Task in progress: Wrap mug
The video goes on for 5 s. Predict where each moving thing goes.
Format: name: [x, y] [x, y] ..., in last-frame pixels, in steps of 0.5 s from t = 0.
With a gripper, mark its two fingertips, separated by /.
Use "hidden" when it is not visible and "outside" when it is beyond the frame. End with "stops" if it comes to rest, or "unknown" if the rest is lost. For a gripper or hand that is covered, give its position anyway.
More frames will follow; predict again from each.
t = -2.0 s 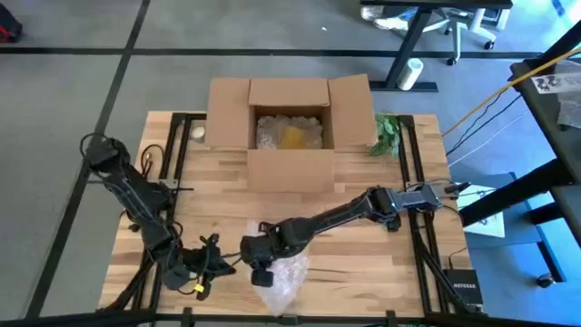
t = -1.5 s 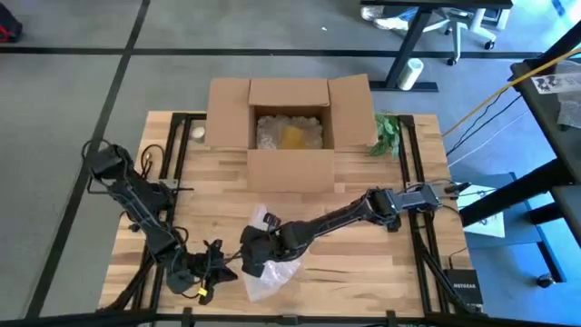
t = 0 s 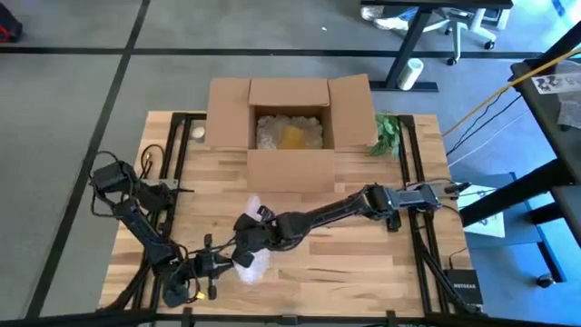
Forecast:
pink mug in bubble wrap: [254, 241] [255, 240] [257, 240] [256, 238] [254, 235] [255, 236] [257, 238] [262, 239] [265, 240] stops
left gripper: [237, 260]/[238, 263] [237, 256]/[238, 258] [237, 252]/[238, 254] [236, 250]/[237, 253] [235, 249]/[236, 253] [236, 249]/[237, 252] [238, 252]/[239, 255] [248, 251]/[248, 255] [254, 247]/[255, 253] [255, 243]/[256, 252] [255, 239]/[257, 251]
right gripper: [254, 238]/[252, 243] [254, 240]/[252, 244] [254, 241]/[252, 246] [255, 246]/[255, 251] [255, 245]/[255, 250] [256, 241]/[255, 247] [258, 239]/[257, 244] [263, 241]/[262, 247] [266, 244]/[266, 249] stops

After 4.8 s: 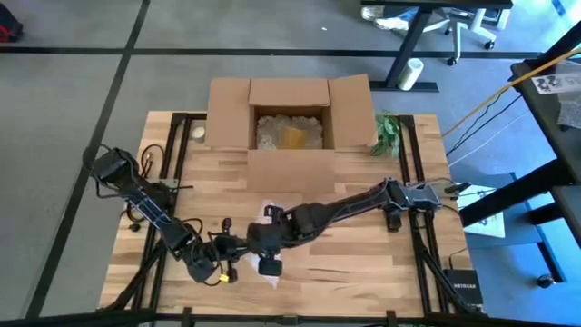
pink mug in bubble wrap: [266, 243] [267, 241] [267, 237] [264, 233] [260, 228] [257, 223] stops
left gripper: [255, 240]/[257, 252] [256, 239]/[258, 251] [252, 234]/[254, 243] [249, 234]/[251, 242] [246, 234]/[248, 240] [243, 234]/[245, 238] [243, 234]/[245, 238] [241, 235]/[242, 238] [245, 228]/[246, 231] stops
right gripper: [267, 244]/[267, 250] [268, 243]/[268, 249] [268, 238]/[268, 243] [265, 233]/[264, 238] [262, 228]/[260, 233] [260, 223]/[256, 228] [260, 221]/[253, 231] [265, 216]/[260, 236] [272, 221]/[266, 238] [283, 232]/[276, 245] [298, 252]/[290, 260]

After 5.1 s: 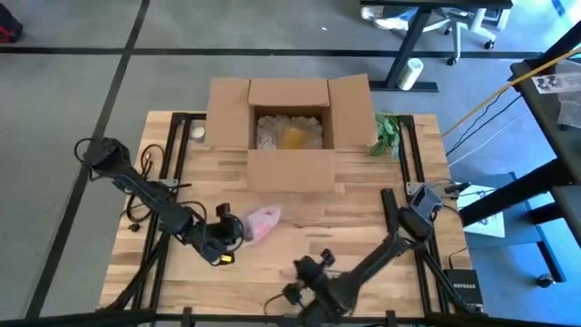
pink mug in bubble wrap: [257, 224] [263, 218] [268, 215] [269, 215] [267, 216] [263, 217] stops
left gripper: [245, 227]/[246, 230] [247, 226]/[248, 229] [254, 214]/[255, 217] [260, 206]/[260, 209] [262, 203]/[262, 206] [259, 208]/[259, 211] [257, 211]/[257, 214] stops
right gripper: [300, 256]/[293, 263] [309, 258]/[307, 261] [307, 243]/[306, 245] [301, 219]/[300, 222] [291, 208]/[291, 211] [277, 216]/[278, 219] [269, 222]/[270, 225] [275, 216]/[277, 224] [284, 202]/[286, 218] [284, 197]/[286, 216] [280, 196]/[282, 216]

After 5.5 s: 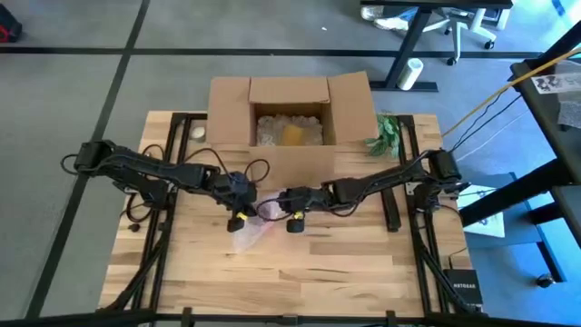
pink mug in bubble wrap: [259, 218] [260, 218] [261, 218] [258, 219] [257, 220] [259, 219] [262, 219] [264, 219] [267, 220] [270, 222] [273, 223]
left gripper: [257, 213]/[257, 215] [257, 213]/[257, 216] [257, 213]/[257, 216] [257, 213]/[257, 216] [257, 213]/[257, 216] [258, 213]/[258, 216] [252, 216]/[252, 218] [247, 218]/[246, 220] [249, 219]/[248, 221] [253, 219]/[253, 222] [257, 220]/[257, 223]
right gripper: [276, 195]/[278, 215] [279, 197]/[282, 216] [279, 198]/[282, 216] [275, 199]/[278, 217] [269, 203]/[272, 219] [260, 210]/[264, 222] [260, 211]/[264, 222] [261, 213]/[264, 222] [263, 216]/[265, 223] [264, 218]/[266, 225] [266, 221]/[268, 227]

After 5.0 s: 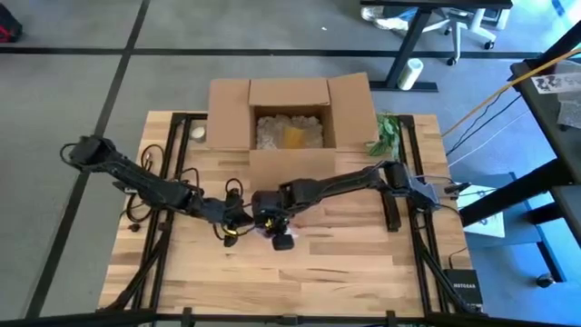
left gripper: [257, 220]/[257, 223] [258, 224]/[258, 227] [259, 227]/[258, 232] [256, 227]/[255, 234] [246, 221]/[245, 227] [235, 213]/[234, 217] [233, 209]/[232, 213] [231, 202]/[230, 205] [228, 191]/[227, 193] [224, 179]/[224, 181] [223, 173]/[223, 174]
right gripper: [266, 221]/[268, 227] [269, 222]/[271, 228] [273, 223]/[274, 229] [274, 223]/[275, 229] [274, 223]/[275, 230] [274, 225]/[275, 231] [274, 228]/[275, 234] [273, 230]/[274, 236] stops

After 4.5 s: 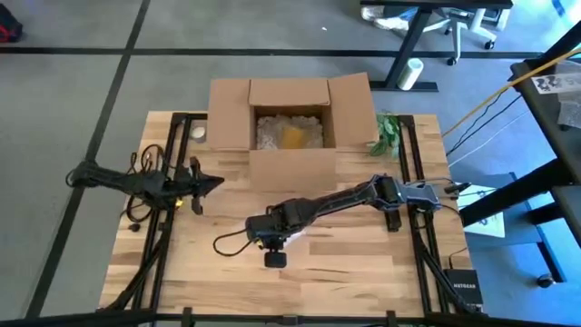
pink mug in bubble wrap: [271, 231] [271, 231] [265, 231] [260, 232] [259, 195] [261, 133] [265, 115] [270, 127] [271, 136] stops
right gripper: [270, 230]/[271, 236] [270, 230]/[271, 236] [265, 231]/[266, 237] [261, 232]/[262, 238] [263, 197]/[263, 204] [268, 139]/[266, 145] [271, 119]/[270, 125] [274, 125]/[273, 132] [272, 128]/[273, 137] [263, 119]/[272, 137] [267, 121]/[274, 136]

